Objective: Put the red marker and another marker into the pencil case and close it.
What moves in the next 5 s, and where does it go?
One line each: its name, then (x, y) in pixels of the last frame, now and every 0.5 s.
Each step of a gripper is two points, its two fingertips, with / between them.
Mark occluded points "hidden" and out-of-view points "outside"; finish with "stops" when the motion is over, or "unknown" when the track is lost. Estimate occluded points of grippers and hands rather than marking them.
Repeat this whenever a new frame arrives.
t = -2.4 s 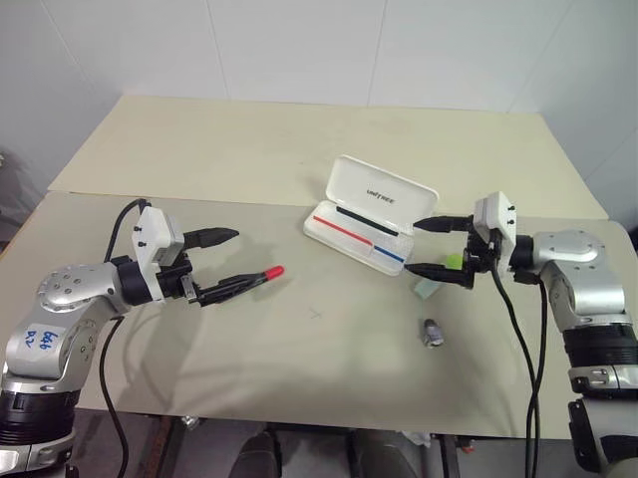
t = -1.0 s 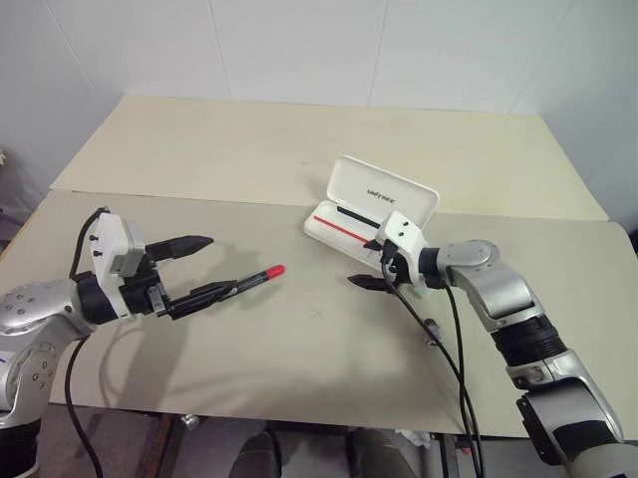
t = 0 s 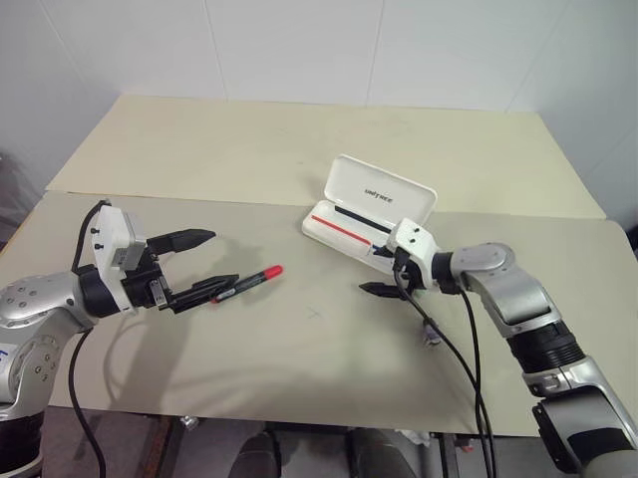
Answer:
white pencil case: (370, 215) (359, 216) (347, 222) (331, 263) (322, 285) stops
left gripper: (215, 234)/(239, 276) (215, 237)/(238, 278) (214, 237)/(239, 279) (218, 241)/(239, 285) (222, 262)/(241, 309) (222, 278)/(241, 328) (218, 272)/(238, 322) (193, 271)/(219, 314) (184, 271)/(206, 301) (198, 272)/(215, 299) (218, 271)/(231, 304)
right gripper: (373, 253)/(359, 286) (367, 257)/(361, 269) (369, 272)/(365, 279) (365, 310)/(363, 317) (359, 330)/(357, 337) (356, 329)/(357, 343) (358, 314)/(365, 351) (375, 287)/(380, 328) (390, 260)/(391, 300) (398, 249)/(397, 288) (399, 252)/(396, 291)

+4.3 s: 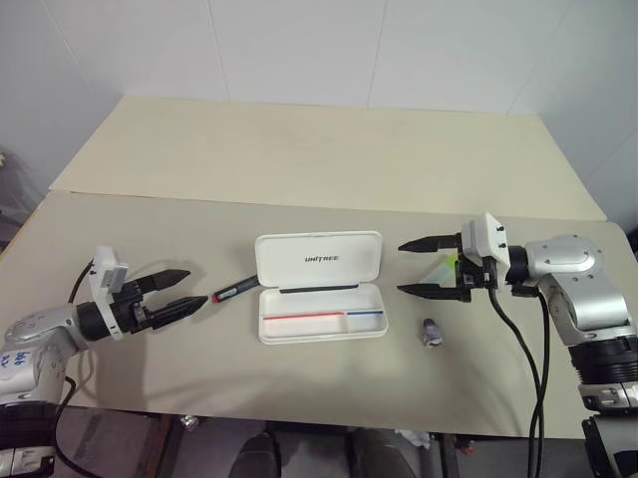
black marker with red cap: (248, 284) (248, 284) (248, 278) (239, 261) (229, 236) (280, 253) (331, 270) (356, 282) (344, 290) (336, 299) (335, 303)
left gripper: (190, 272)/(208, 298) (210, 271)/(225, 302) (225, 272)/(234, 296) (222, 267)/(225, 274) (212, 243)/(216, 251) (258, 257)/(261, 267) (303, 271)/(306, 282) (327, 280)/(330, 293) (318, 289)/(321, 300) (312, 289)/(317, 309) (319, 275)/(327, 315)
right gripper: (398, 248)/(397, 287) (398, 251)/(396, 290) (401, 252)/(397, 291) (406, 249)/(402, 288) (412, 245)/(407, 284) (426, 243)/(418, 285) (439, 241)/(430, 286) (450, 243)/(439, 289) (450, 242)/(438, 288) (449, 242)/(436, 287) (448, 244)/(433, 287)

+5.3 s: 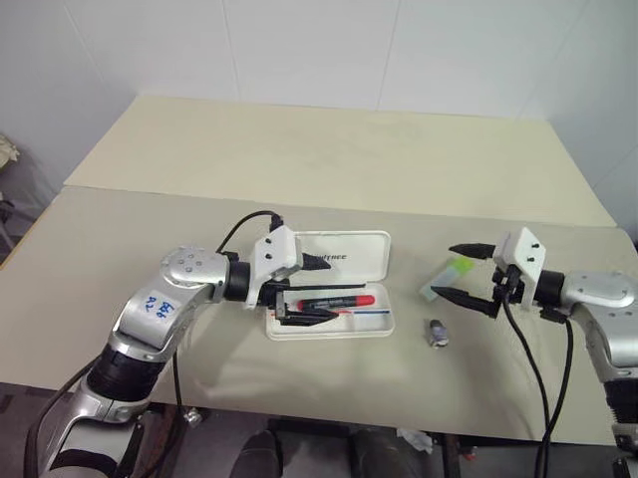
green highlighter: (441, 276) (441, 276) (441, 276) (435, 274) (435, 274) (430, 262) (428, 233) (416, 282) (366, 311) (327, 315) (310, 318)
left gripper: (331, 266)/(339, 315) (306, 263)/(315, 312) (281, 260)/(292, 309) (261, 276)/(276, 324) (243, 284)/(259, 332) (242, 279)/(259, 326) (237, 283)/(252, 332) (243, 278)/(256, 326) (247, 293)/(257, 343) (223, 305)/(235, 359) (194, 301)/(207, 352)
right gripper: (449, 248)/(431, 288) (441, 242)/(434, 284) (434, 236)/(438, 280) (416, 248)/(435, 288) (415, 264)/(431, 287) (412, 260)/(420, 276) (410, 228)/(414, 246) (399, 272)/(403, 293) (348, 299)/(353, 323) (309, 304)/(313, 326) (291, 309)/(294, 328)

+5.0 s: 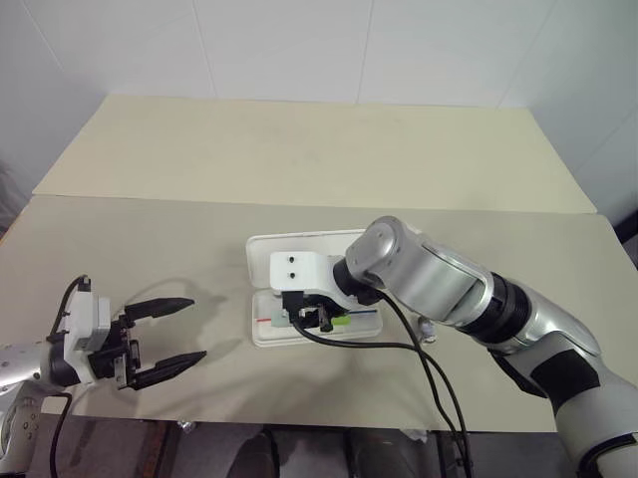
green highlighter: (311, 317) (290, 333) (285, 321) (295, 326) stops
left gripper: (194, 302)/(207, 353) (193, 298)/(206, 349) (194, 297)/(208, 349) (193, 296)/(207, 347) (196, 290)/(211, 341) (210, 282)/(223, 331) (215, 280)/(226, 328) (216, 279)/(228, 327) (217, 279)/(229, 327) (218, 285)/(230, 334) (219, 285)/(232, 334)
right gripper: (292, 308)/(295, 327) (272, 322)/(275, 342) (271, 311)/(274, 330) (269, 302)/(274, 338) (286, 295)/(296, 343) (354, 289)/(379, 336) (386, 293)/(419, 336) (401, 313)/(440, 345) (414, 332)/(457, 356) (406, 330)/(447, 351) (397, 326)/(439, 348)

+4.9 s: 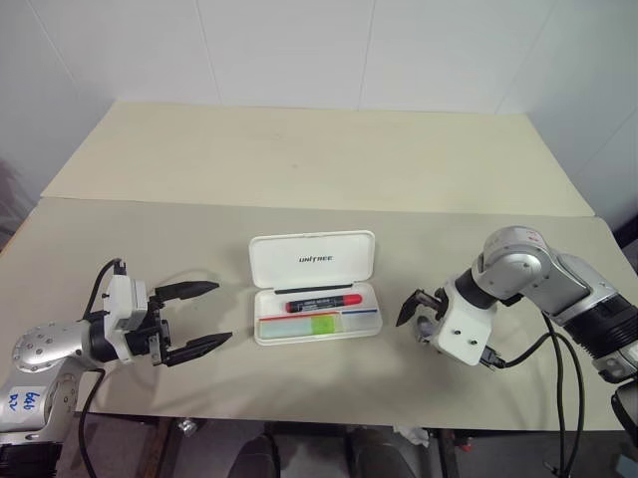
small purple correction tape: (427, 330) (427, 330) (428, 330) (403, 311) (390, 312) (379, 317) (368, 318) (357, 319) stops
left gripper: (219, 285)/(232, 334) (218, 285)/(231, 334) (219, 285)/(232, 333) (218, 281)/(231, 329) (218, 279)/(232, 327) (219, 280)/(233, 327) (219, 281)/(233, 328) (220, 282)/(234, 328) (215, 269)/(230, 311) (208, 249)/(223, 281) (205, 231)/(216, 248)
right gripper: (396, 326)/(439, 349) (402, 325)/(439, 346) (418, 329)/(433, 339) (394, 310)/(403, 319) (381, 309)/(387, 320) (371, 312)/(376, 326) (361, 312)/(366, 326) (352, 312)/(357, 327) (341, 292)/(355, 327) (330, 271)/(342, 320) (323, 252)/(333, 312)

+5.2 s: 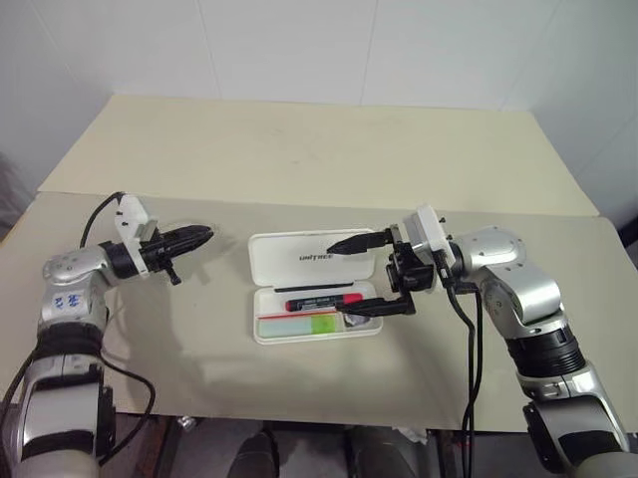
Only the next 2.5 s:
white pencil case: (320, 287) (320, 287) (321, 292) (322, 302) (325, 310) (325, 310)
left gripper: (210, 228)/(213, 233) (242, 219)/(244, 223) (278, 236)/(279, 240) (305, 265)/(305, 269) (316, 295)/(315, 299) (312, 295)/(310, 299)
right gripper: (326, 250)/(335, 308) (352, 244)/(354, 292) (382, 234)/(381, 278) (419, 226)/(418, 267) (431, 229)/(435, 276) (424, 232)/(430, 280)

